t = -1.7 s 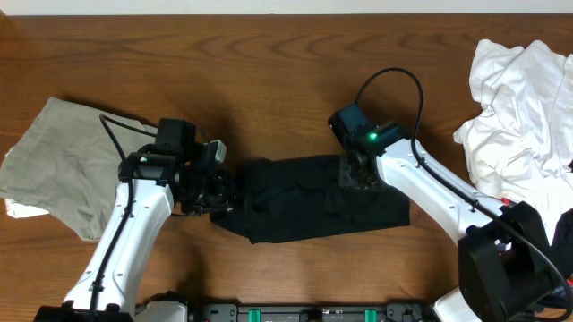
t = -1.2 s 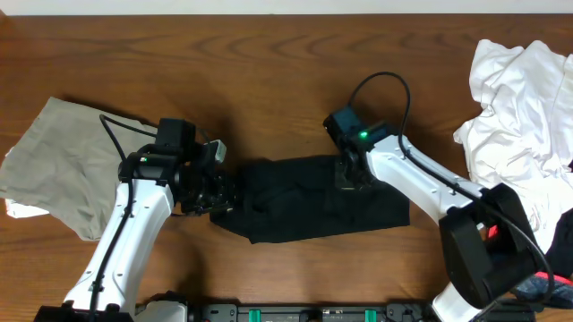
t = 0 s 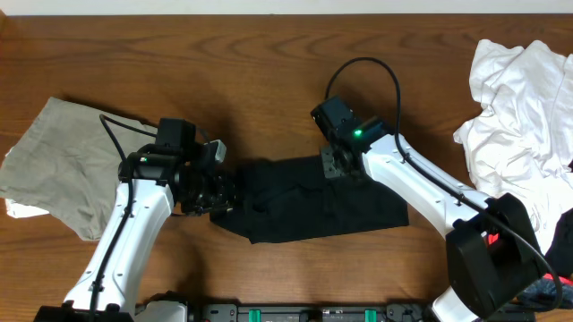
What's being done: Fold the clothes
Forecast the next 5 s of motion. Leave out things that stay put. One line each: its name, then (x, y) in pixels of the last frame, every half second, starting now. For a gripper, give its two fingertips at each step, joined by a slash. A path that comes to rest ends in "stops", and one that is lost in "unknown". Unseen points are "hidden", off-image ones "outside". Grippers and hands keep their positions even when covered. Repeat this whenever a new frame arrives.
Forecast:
black garment: (311, 198) (306, 200) (304, 200) (308, 200) (315, 200) (321, 199) (296, 199) (262, 189) (260, 170) (275, 179) (278, 180)
robot's left gripper: (228, 201)/(242, 199) (228, 202)/(242, 199) (221, 204)/(248, 199) (202, 205)/(239, 197) (208, 215)/(241, 207) (247, 212)/(248, 212) (220, 202)/(221, 202) (196, 175)/(196, 175) (238, 140)/(239, 139) (302, 185)/(308, 186) (303, 187)/(309, 188)
robot's right gripper: (334, 166)/(348, 164) (326, 176)/(338, 173) (334, 162)/(351, 158) (366, 156)/(384, 154) (366, 157)/(383, 155) (366, 157)/(383, 155) (384, 151)/(402, 150) (385, 167)/(399, 167) (404, 170)/(418, 171) stops

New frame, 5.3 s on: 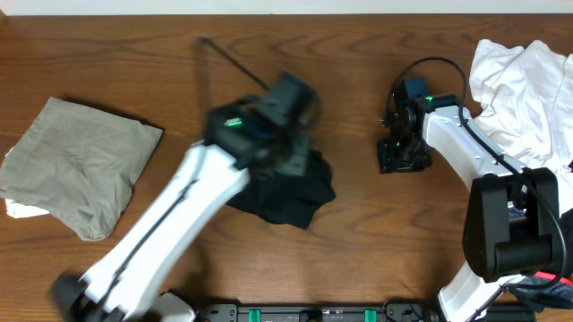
black garment: (280, 180) (280, 180) (280, 180) (280, 180) (283, 180) (293, 182) (295, 185) (295, 185) (295, 185) (290, 199) (286, 207)
robot's left gripper: (281, 155)/(292, 157) (225, 154)/(236, 153) (239, 159)/(250, 159) (241, 166)/(252, 166) (242, 165)/(252, 165) (244, 172)/(255, 171) (241, 181)/(246, 181) (259, 149)/(264, 150) (263, 173)/(268, 174) (252, 218)/(258, 219) (256, 216)/(257, 216)
robot's right gripper: (381, 172)/(396, 171) (335, 164)/(343, 161) (309, 199)/(319, 195) (308, 217)/(321, 213) (300, 214)/(301, 214) (343, 212)/(345, 212) (350, 211)/(357, 211) (373, 203)/(381, 204) (356, 209)/(364, 209) (331, 194)/(342, 194) (352, 183)/(362, 183)

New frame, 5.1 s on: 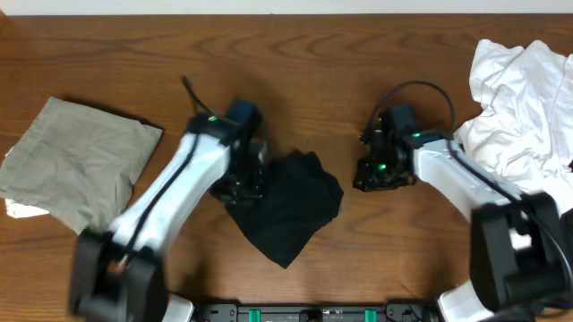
black garment: (286, 207) (286, 207) (286, 207) (293, 204) (298, 201) (299, 201) (303, 201) (306, 200) (304, 202) (296, 204) (247, 146)
robot's left gripper: (252, 201)/(255, 201) (252, 176)/(261, 178) (258, 194)/(267, 195) (258, 210)/(267, 210) (261, 193)/(273, 193) (232, 198)/(271, 197) (252, 218)/(285, 214) (270, 220)/(298, 215) (271, 222)/(295, 217) (280, 221)/(282, 220) (238, 161)/(240, 161)
robot's right gripper: (356, 185)/(366, 184) (322, 192)/(330, 188) (321, 222)/(329, 219) (314, 194)/(324, 191) (344, 172)/(354, 172) (334, 184)/(345, 181) (321, 191)/(334, 186) (322, 198)/(334, 194) (310, 203)/(321, 199) (313, 206)/(322, 203) (353, 152)/(369, 149)

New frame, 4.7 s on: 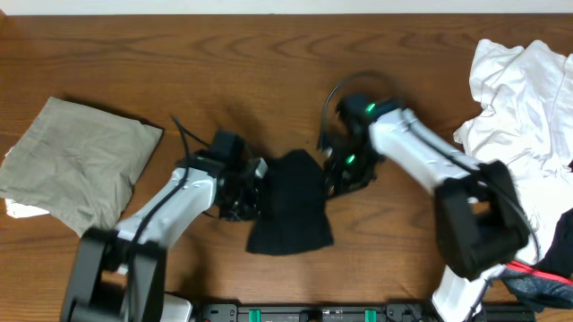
black garment: (291, 204) (218, 107) (90, 109) (83, 130) (76, 150) stops
robot's left gripper: (269, 217)/(270, 217) (202, 122)/(204, 121) (82, 119)/(84, 117) (69, 145)/(72, 143) (43, 186)/(67, 145) (128, 106)/(173, 88) (147, 110)/(195, 99) (128, 185)/(185, 182) (135, 225)/(190, 222) stops
robot's right gripper: (324, 201)/(333, 199) (368, 155)/(385, 149) (376, 161)/(394, 155) (375, 161)/(396, 155) (366, 156)/(405, 141) (376, 99)/(422, 84) (418, 90)/(472, 81) (452, 195)/(519, 183) (440, 246)/(499, 235) (445, 230)/(508, 217) (432, 201)/(493, 188)

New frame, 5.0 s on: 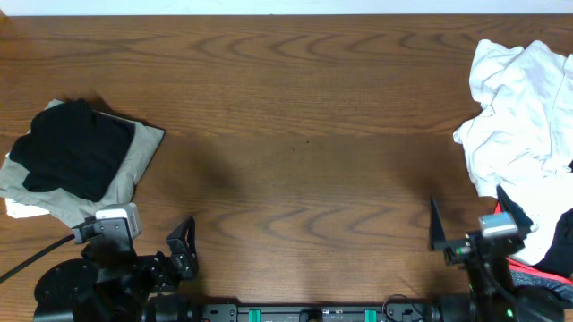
robot's left gripper: (135, 225)/(190, 222) (135, 225)/(190, 222) (135, 225)/(190, 222) (135, 225)/(191, 222) (135, 225)/(191, 222) (140, 216)/(192, 211) (151, 175)/(201, 176) (155, 180)/(202, 179) stops
robot's right gripper: (432, 201)/(493, 188) (418, 175)/(474, 165) (409, 185)/(459, 175) stops

